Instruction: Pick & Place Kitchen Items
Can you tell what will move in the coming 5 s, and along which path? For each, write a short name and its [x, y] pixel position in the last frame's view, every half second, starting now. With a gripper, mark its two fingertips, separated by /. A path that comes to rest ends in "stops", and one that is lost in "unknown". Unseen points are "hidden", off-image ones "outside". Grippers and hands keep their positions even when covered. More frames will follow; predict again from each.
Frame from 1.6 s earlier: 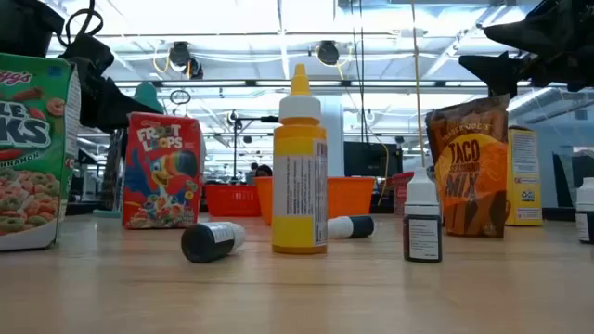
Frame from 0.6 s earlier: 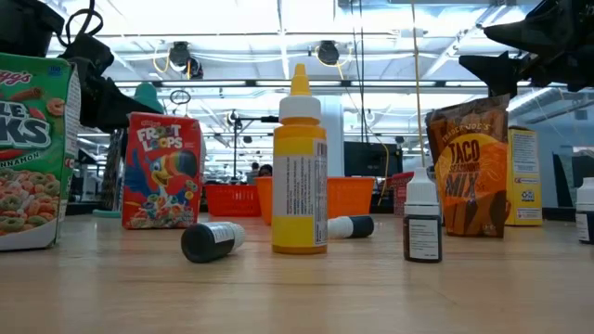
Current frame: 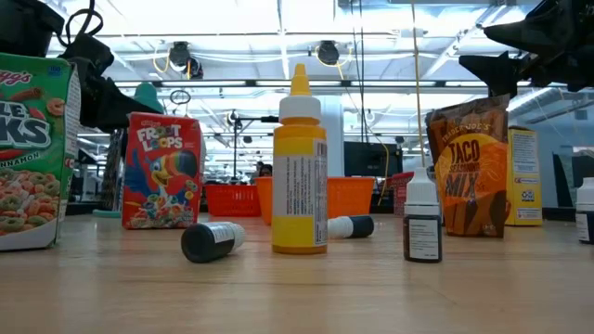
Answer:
yellow Corn Pops cereal box: [515, 176] [515, 176] [515, 176] [515, 176] [515, 176] [515, 176] [515, 176] [515, 176] [515, 176] [517, 174] [497, 144]
robot's right gripper: [484, 41]/[461, 65] [484, 40]/[461, 65] [485, 27]/[461, 54] [467, 41]/[452, 67] [444, 48]/[442, 68] [466, 51]/[472, 66] [506, 91]/[517, 95] [505, 121]/[521, 121] [496, 140]/[512, 139] [502, 158]/[512, 156] [482, 122]/[488, 123]

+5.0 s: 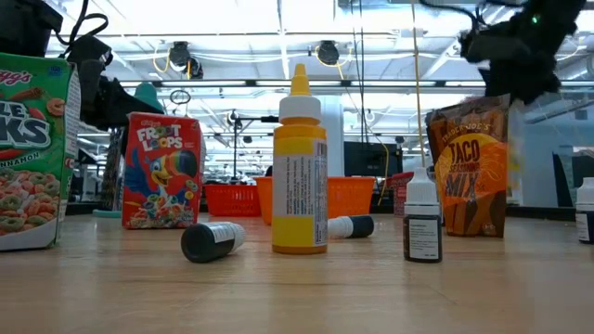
yellow Corn Pops cereal box: [497, 144] [442, 138] [386, 133] [349, 134] [340, 143] [331, 153] [321, 166] [309, 183] stops
robot's left gripper: [164, 117]/[165, 115] [167, 104]/[167, 101] stops
robot's right gripper: [482, 122]/[488, 123] [409, 70]/[414, 73] [364, 104]/[367, 106] [350, 125]/[353, 125] [336, 134]/[337, 134] [338, 153]/[339, 152] [332, 153]/[335, 150] [331, 149]/[336, 146] [349, 124]/[357, 123] [379, 127]/[390, 128] [402, 145]/[415, 144]

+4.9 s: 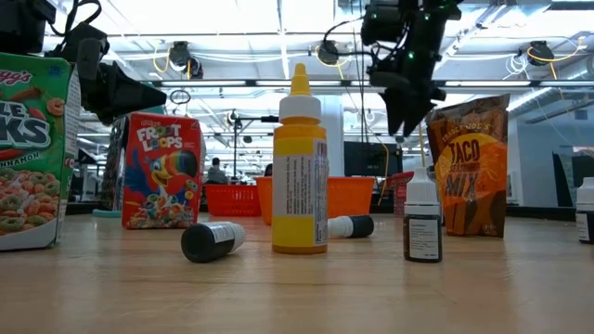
robot's right gripper: [395, 135]/[408, 135] [405, 163]/[420, 161] [403, 170]/[419, 167] [402, 159]/[418, 157] [394, 156]/[409, 155] [399, 158]/[418, 156] [396, 161]/[421, 159] [393, 175]/[420, 176] [397, 184]/[424, 184] [393, 181]/[418, 181] [402, 184]/[419, 184]

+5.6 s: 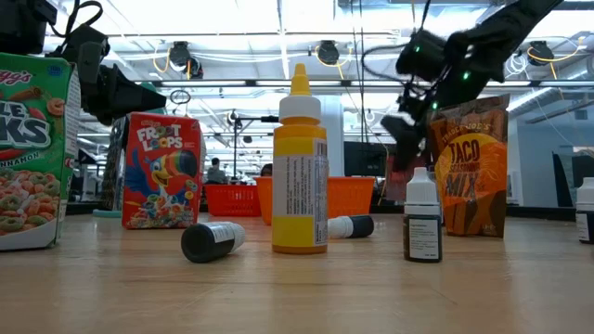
red patterned box: [405, 178] [373, 132] [351, 119] [341, 139] [341, 139] [334, 160] [334, 165] [336, 172] [343, 186] stops
orange plastic basket: [315, 200] [315, 200] [315, 200] [315, 200] [315, 200] [315, 200] [315, 200] [317, 200] [331, 200] stops
robot's right gripper: [397, 165]/[413, 167] [368, 113]/[379, 124] [348, 102]/[355, 115] [338, 122]/[344, 134] [338, 123]/[343, 134] [327, 145]/[334, 153] [332, 150]/[336, 155] [333, 151]/[337, 156] [323, 140]/[328, 146] [322, 126]/[325, 133] [381, 101]/[381, 108]

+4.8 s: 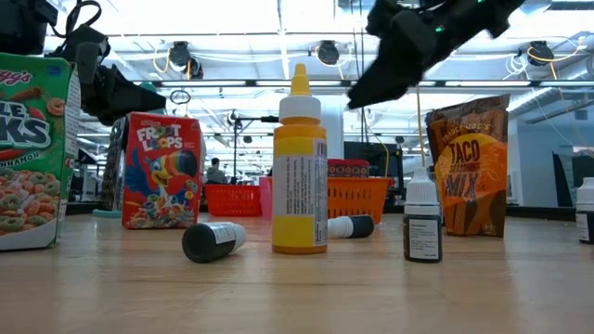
small dark bottle with white label: hidden hidden hidden hidden hidden [404, 127] [374, 124] [329, 119] [289, 122] [271, 135] [274, 133]
robot's left gripper: [167, 104]/[167, 102] [167, 103]/[167, 101] [167, 103]/[167, 101] [167, 104]/[167, 102] [167, 104]/[167, 102] [167, 104]/[167, 102] [166, 104]/[167, 102] [166, 105]/[167, 103] [166, 104]/[167, 102] [166, 104]/[167, 102] [168, 92]/[169, 89]
robot's right gripper: [351, 98]/[352, 107] [412, 112]/[411, 117] [434, 146]/[435, 148] [436, 170]/[437, 171] [428, 161]/[428, 163] [403, 112]/[405, 116] [371, 96]/[374, 100] [323, 104]/[328, 107] [287, 109]/[292, 112] [271, 119]/[277, 121] [273, 116]/[278, 119]

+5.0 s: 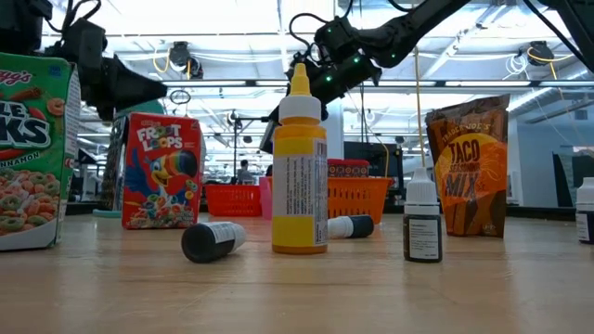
small dark bottle with white label: [274, 133] [263, 126] [263, 126] [263, 126] [261, 127] [252, 130] [248, 138] [250, 152] [251, 168] [250, 176] [247, 186]
robot's left gripper: [168, 92]/[169, 89] [205, 95]/[208, 91] [243, 119]/[256, 113] [259, 131]/[272, 130] [263, 130]/[269, 129] [260, 132]/[265, 131] [244, 141]/[251, 140] [246, 158]/[253, 156] [251, 175]/[259, 173] [256, 184]/[264, 181] [255, 185]/[270, 180]
robot's right gripper: [273, 116]/[278, 119] [264, 109]/[268, 114] [263, 109]/[268, 114] [262, 107]/[266, 112] [262, 108]/[266, 113] [268, 117]/[273, 121] [277, 125]/[282, 129] [272, 115]/[276, 120] [288, 84]/[290, 91] [307, 72]/[310, 80] [310, 77]/[312, 85]

